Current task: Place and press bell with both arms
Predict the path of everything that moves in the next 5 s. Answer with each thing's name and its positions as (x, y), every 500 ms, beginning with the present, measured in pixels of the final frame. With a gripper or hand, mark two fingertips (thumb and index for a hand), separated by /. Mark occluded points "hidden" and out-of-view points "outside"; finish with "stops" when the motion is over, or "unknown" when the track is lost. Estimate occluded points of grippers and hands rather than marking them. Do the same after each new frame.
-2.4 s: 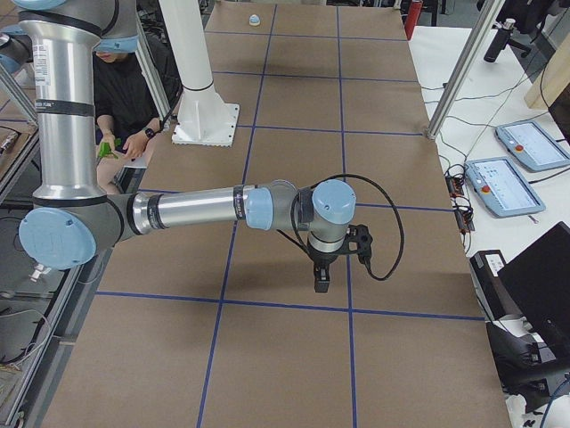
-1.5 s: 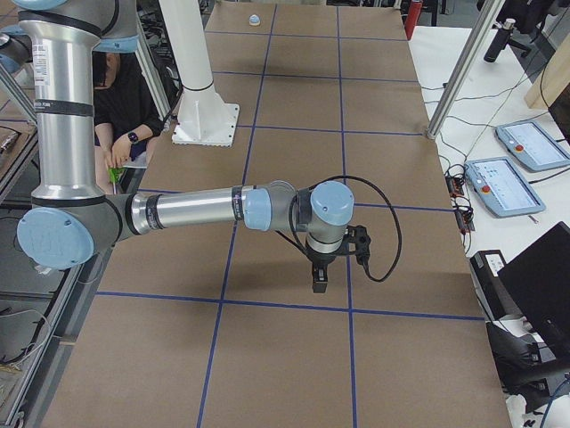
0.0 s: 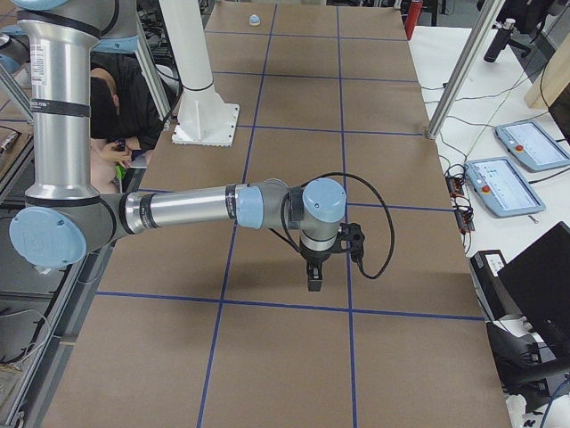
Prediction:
robot's left gripper: outside outside/(301, 6) outside/(291, 3) outside/(282, 3) (263, 5)/(278, 8) (259, 15)/(273, 17) (254, 19)/(268, 21) (251, 21)/(265, 23) stops

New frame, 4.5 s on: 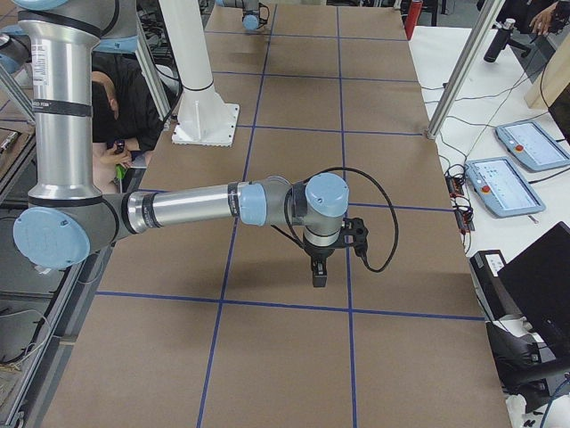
human hand (bare wrist) on the left: (122, 152)/(127, 161) (122, 152)/(127, 161) (122, 152)/(127, 161) (122, 152)/(127, 161) (122, 152)/(127, 161) (122, 152)/(127, 161) (122, 152)/(127, 161) (122, 152)/(127, 161) (121, 157)/(124, 166) (118, 168)/(118, 176) (115, 178)/(111, 186)
human hand (with wristwatch) on the right: (113, 146)/(115, 152) (113, 146)/(115, 152) (113, 146)/(115, 152) (113, 146)/(115, 152) (113, 146)/(115, 152) (113, 146)/(115, 152) (113, 146)/(115, 152) (113, 146)/(115, 152) (114, 149)/(116, 155) (116, 154)/(120, 160) (117, 159)/(124, 166)
robot's left gripper: (249, 21)/(263, 23) (250, 20)/(263, 22) (251, 21)/(262, 22) (251, 18)/(261, 19) (251, 5)/(261, 7) outside/(257, 1) (249, 2)/(258, 7) (275, 22)/(285, 28) (305, 22)/(314, 30) (329, 33)/(336, 42) (347, 70)/(349, 79)

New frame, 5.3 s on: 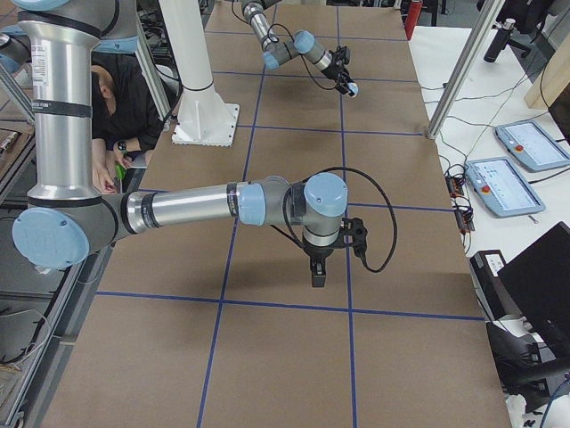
small blue and white bell: (351, 89) (349, 104) (348, 120) (347, 130) (348, 130) (347, 130) (345, 131) (344, 131) hidden (344, 131) (344, 131)
human hand (bare wrist) on the left: (113, 184)/(108, 192) (115, 181)/(110, 189) (116, 179)/(112, 187) (118, 177)/(114, 185) (119, 175)/(113, 184) (122, 174)/(114, 183) (125, 174)/(118, 182) (128, 175)/(120, 182) outside (120, 177)/(114, 184) (122, 173)/(117, 180)
human hand (with wristwatch) on the right: (118, 162)/(126, 169) (117, 163)/(124, 170) (115, 163)/(122, 170) (115, 163)/(121, 171) (118, 163)/(124, 172) (120, 155)/(125, 164) (123, 144)/(127, 151) (126, 135)/(127, 142) outside (118, 141)/(121, 148) (108, 146)/(112, 153)
robot's left gripper: (354, 86)/(353, 96) (358, 111)/(356, 121) (353, 125)/(350, 134) (352, 128)/(348, 137) (353, 127)/(349, 137) (353, 126)/(349, 136) (357, 120)/(352, 133) (369, 97)/(365, 111) (380, 63)/(375, 75) (381, 37)/(374, 49) (376, 27)/(369, 38)
robot's right gripper: (314, 251)/(317, 281) (319, 246)/(322, 277) (319, 246)/(323, 276) (321, 245)/(325, 276) (322, 244)/(325, 275) (322, 243)/(326, 274) (323, 240)/(327, 271) (328, 233)/(333, 263) (356, 187)/(358, 212) (364, 145)/(362, 163) (350, 126)/(350, 128)

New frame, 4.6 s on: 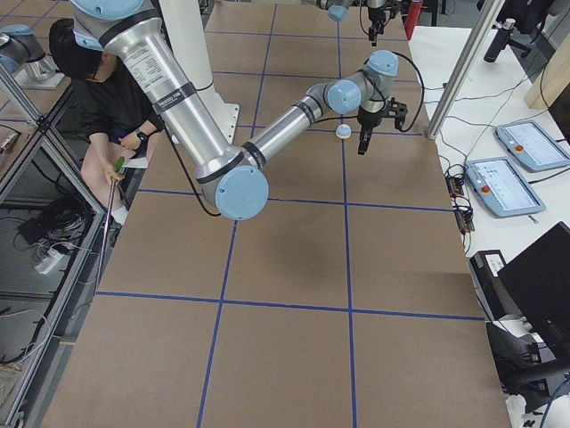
human hand (bare wrist) on the left: (120, 177)/(114, 184) (123, 172)/(117, 179) (128, 175)/(122, 183) (131, 177)/(125, 186) (130, 177)/(126, 186) (130, 177)/(127, 187) (131, 177)/(129, 188) (130, 179)/(127, 189) (128, 181)/(124, 190) outside outside
human hand (with wristwatch) on the right: (118, 141)/(121, 148) (105, 147)/(110, 155) (102, 155)/(107, 163) (101, 158)/(105, 166) (99, 157)/(104, 166) (97, 157)/(103, 165) (98, 157)/(104, 166) (97, 157)/(102, 166) (94, 158)/(99, 167) outside outside
robot's left gripper: (380, 35)/(374, 46) (375, 25)/(368, 36) (361, 21)/(353, 32) (355, 20)/(348, 30) (355, 19)/(348, 30) (355, 19)/(348, 30) (355, 19)/(348, 30) (355, 20)/(348, 30) (354, 18)/(347, 28) (350, 5)/(344, 16) outside/(338, 1)
robot's right gripper: (363, 139)/(360, 155) (348, 122)/(348, 123) (348, 117)/(348, 117) (348, 123)/(348, 123) (346, 126)/(346, 126) (346, 128)/(346, 128) (345, 129)/(345, 129) (348, 124)/(348, 124) (347, 120)/(347, 124) (343, 156)/(344, 174) (340, 225)/(349, 251)

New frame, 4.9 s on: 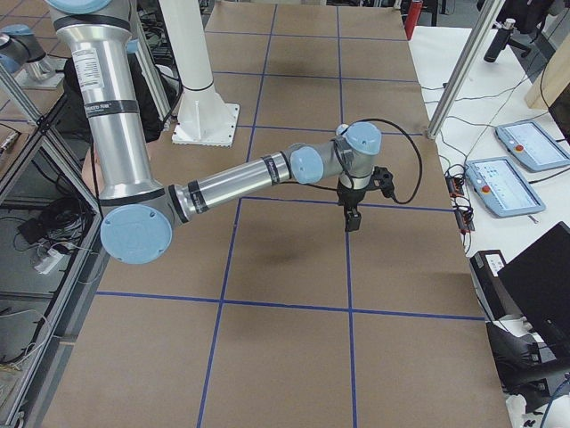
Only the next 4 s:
robot's left gripper: outside/(339, 4) outside/(335, 1) outside/(327, 3) outside stops
robot's right gripper: (341, 206)/(348, 230) (330, 257)/(340, 287) (320, 276)/(327, 307) (318, 277)/(324, 308) (318, 272)/(322, 304) (320, 270)/(324, 302) (319, 273)/(322, 305) stops

